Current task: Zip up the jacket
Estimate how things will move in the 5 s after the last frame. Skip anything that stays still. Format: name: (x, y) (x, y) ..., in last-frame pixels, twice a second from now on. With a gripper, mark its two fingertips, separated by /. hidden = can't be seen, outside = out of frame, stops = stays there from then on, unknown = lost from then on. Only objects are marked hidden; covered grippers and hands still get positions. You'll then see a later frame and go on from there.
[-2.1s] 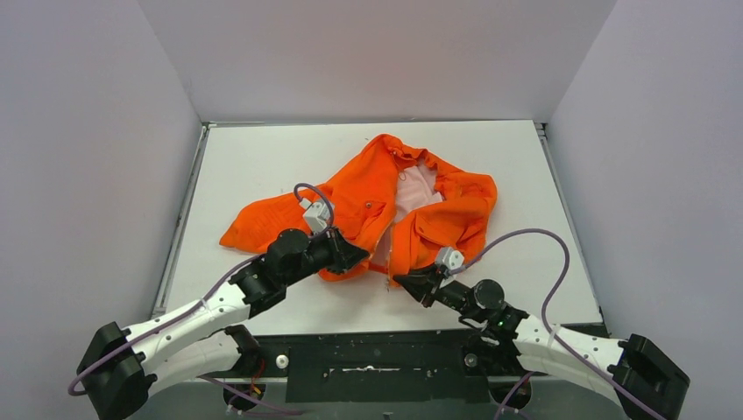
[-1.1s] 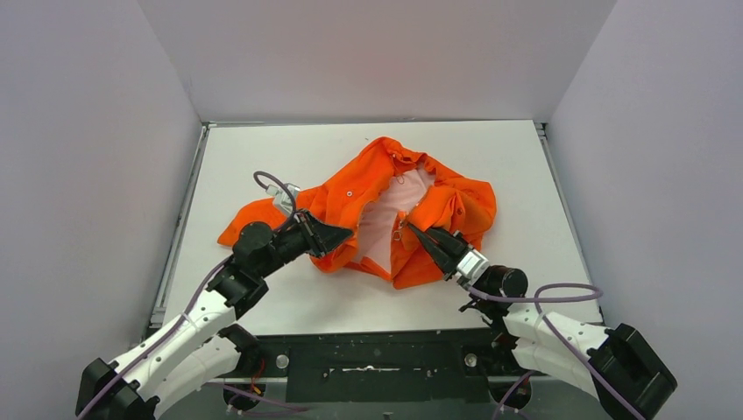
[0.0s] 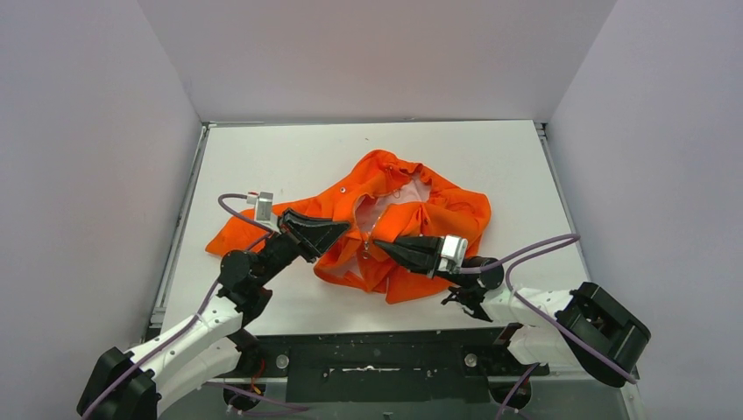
robot's right gripper: (376, 237)/(376, 237) (373, 231)/(373, 230) (372, 233)/(372, 233) (369, 233)/(369, 233) (368, 230)/(369, 230) (367, 231)/(367, 231) (364, 229)/(364, 229) stops

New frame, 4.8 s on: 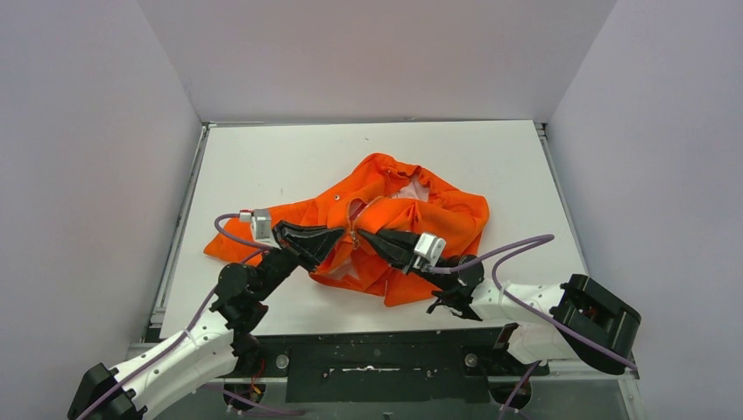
robot's left gripper: (342, 226)/(342, 226) (343, 227)/(343, 227) (343, 227)/(343, 227) (342, 225)/(342, 225) (341, 223)/(341, 223) (337, 218)/(337, 218) (337, 219)/(337, 219) (339, 223)/(339, 223) (343, 226)/(343, 226) (344, 225)/(345, 225) (360, 235)/(360, 235)
robot's right gripper: (361, 226)/(361, 226) (361, 226)/(361, 225) (360, 226)/(360, 226) (359, 224)/(359, 223) (356, 219)/(357, 218) (351, 222)/(351, 221) (350, 216)/(350, 216) (354, 208)/(354, 208) (353, 209)/(354, 209) (358, 208)/(359, 207) (375, 214)/(375, 213)

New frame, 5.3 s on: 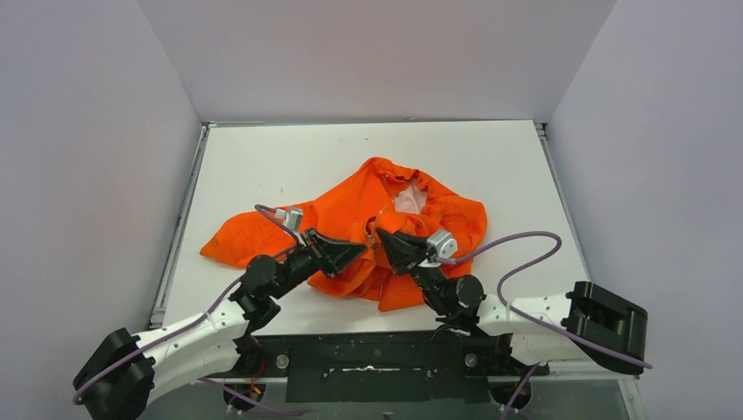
robot's left gripper: (365, 245)/(365, 245) (374, 256)/(374, 256) (374, 265)/(374, 265) (370, 272)/(370, 272) (368, 273)/(368, 273) (364, 271)/(364, 271) stops
robot's right gripper: (383, 224)/(383, 224) (395, 233)/(395, 233) (399, 251)/(399, 250) (416, 246)/(421, 245) (396, 257)/(407, 244) (379, 286)/(384, 260) (372, 293)/(376, 268) (374, 296)/(374, 278) (371, 287)/(372, 274) (371, 273)/(373, 266) (371, 273)/(371, 271)

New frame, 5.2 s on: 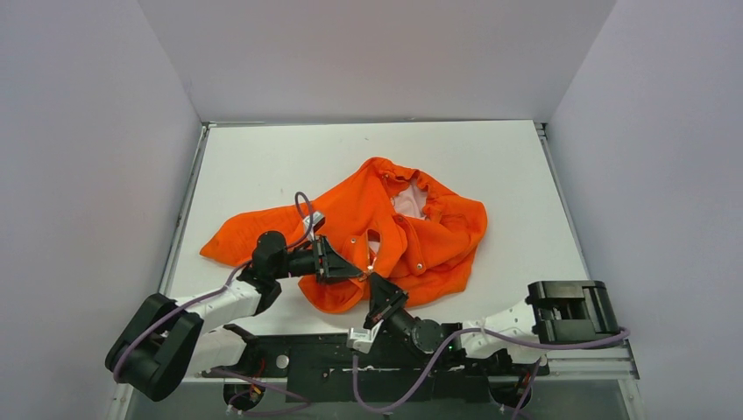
robot's left gripper: (361, 272)/(361, 272) (361, 271)/(361, 271) (360, 274)/(360, 274) (361, 276)/(361, 276) (361, 275)/(361, 275) (361, 275)/(361, 275) (361, 275)/(361, 275) (361, 275)/(361, 275) (359, 277)/(359, 277) (359, 272)/(359, 272) (352, 238)/(352, 238)
robot's right gripper: (372, 273)/(372, 273) (370, 266)/(370, 266) (368, 274)/(371, 263) (365, 297)/(367, 272) (370, 295)/(367, 278) (367, 278)/(366, 276) (370, 270)/(370, 270) (372, 259)/(372, 259) (373, 247)/(373, 247) (380, 222)/(380, 222) (407, 183)/(407, 183)

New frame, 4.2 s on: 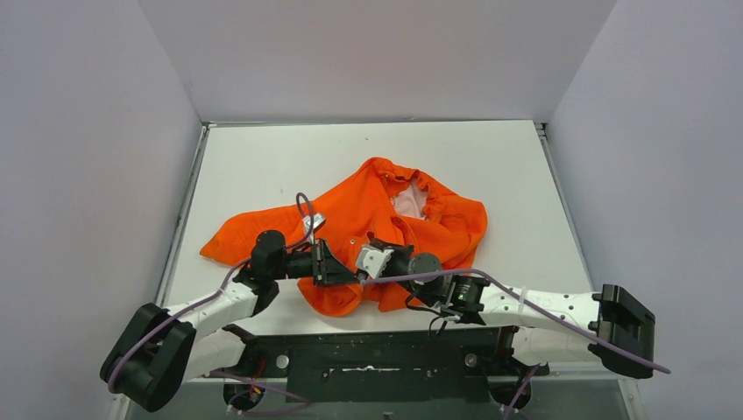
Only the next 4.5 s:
orange jacket: (360, 237) (361, 235) (364, 233) (386, 222) (413, 209) (425, 206) (419, 214) (413, 221) stops
robot's left gripper: (359, 279)/(359, 279) (358, 263)/(358, 263) (343, 224)/(343, 224) (313, 192)/(313, 192) (303, 172)/(303, 172) (299, 217)/(299, 217) (317, 245)/(317, 245) (330, 253)/(333, 251) (302, 223)/(324, 215) (279, 202)/(307, 198)
robot's right gripper: (374, 238)/(374, 238) (386, 211)/(386, 211) (426, 164)/(426, 164) (474, 131)/(474, 131) (544, 89)/(544, 89) (534, 95)/(534, 95) (467, 94)/(467, 94) (439, 139)/(453, 134) (452, 156)/(484, 151) (467, 172)/(501, 176)

